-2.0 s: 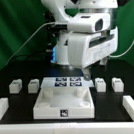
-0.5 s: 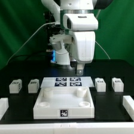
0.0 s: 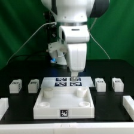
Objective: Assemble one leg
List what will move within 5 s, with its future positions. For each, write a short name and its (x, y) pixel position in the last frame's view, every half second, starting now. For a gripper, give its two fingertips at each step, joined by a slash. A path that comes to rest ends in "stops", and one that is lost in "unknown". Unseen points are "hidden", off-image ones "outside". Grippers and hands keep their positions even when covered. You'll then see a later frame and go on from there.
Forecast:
white square tabletop: (64, 102) (64, 102) (64, 102) (65, 102) (67, 103) (73, 104) (89, 109) (102, 113) (103, 113) stops
gripper: (73, 80)/(70, 73) (66, 92)/(64, 83) (67, 95)/(66, 85) (66, 90)/(66, 89) (66, 90)/(66, 89) (67, 91)/(67, 90) (85, 95)/(85, 94) (96, 99)/(96, 98) (98, 99)/(97, 97) (98, 104)/(96, 93) (98, 105)/(95, 93)

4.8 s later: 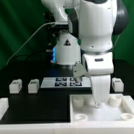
white table leg with tags: (118, 85) (118, 85) (118, 85) (118, 85) (118, 85) (118, 85) (118, 85) (118, 85) (118, 85) (120, 85) (122, 84)
gripper: (98, 104)/(95, 93) (98, 105)/(95, 93) (100, 94)/(99, 83) (112, 83)/(120, 75) (111, 81)/(129, 77) (117, 82)/outside (113, 81)/(133, 79) (114, 83)/(132, 81) (114, 83)/(132, 82) (114, 83)/(132, 82) (119, 83)/(127, 82)

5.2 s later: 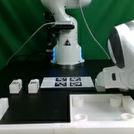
white table leg with tags: (122, 84) (122, 84) (125, 80) (125, 63) (116, 54) (115, 53) (124, 47) (127, 46) (131, 58) (132, 68) (132, 77)
gripper: (119, 83)/(127, 82) (119, 83)/(127, 82) (120, 81)/(129, 80) (119, 61)/(128, 60) (111, 50)/(121, 48) (112, 49)/(121, 48) (116, 44)/(127, 43) (121, 42)/(131, 40) (122, 55)/(133, 53) (133, 62)/outside (131, 70)/outside

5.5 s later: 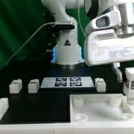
white table leg with tags: (132, 86) (130, 94) (129, 100) (128, 103) stops
gripper: (125, 80)/outside (123, 88)/outside (122, 94)/(133, 93) (121, 99)/(133, 97) (122, 98)/(133, 97) (117, 99)/outside (115, 99)/outside (115, 94)/outside (112, 75)/outside (115, 79)/outside (116, 89)/outside

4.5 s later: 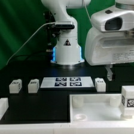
gripper: (115, 79)/outside (116, 89)/outside (115, 98)/outside (122, 97)/(133, 96) (123, 97)/outside (124, 96)/outside (129, 96)/outside outside (125, 94)/outside (118, 96)/outside (119, 97)/outside

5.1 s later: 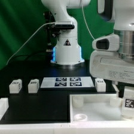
white table leg with tags: (130, 103) (128, 104) (128, 104) (128, 104) (128, 104) (127, 104) (126, 104) (127, 104) (128, 104) stops
gripper: (123, 97)/outside (130, 98)/outside (133, 99)/outside (126, 96)/outside (122, 98)/outside (109, 102)/outside (119, 101)/(132, 102) (122, 101)/(132, 104) (126, 101)/(129, 104) (123, 99)/outside (118, 101)/outside

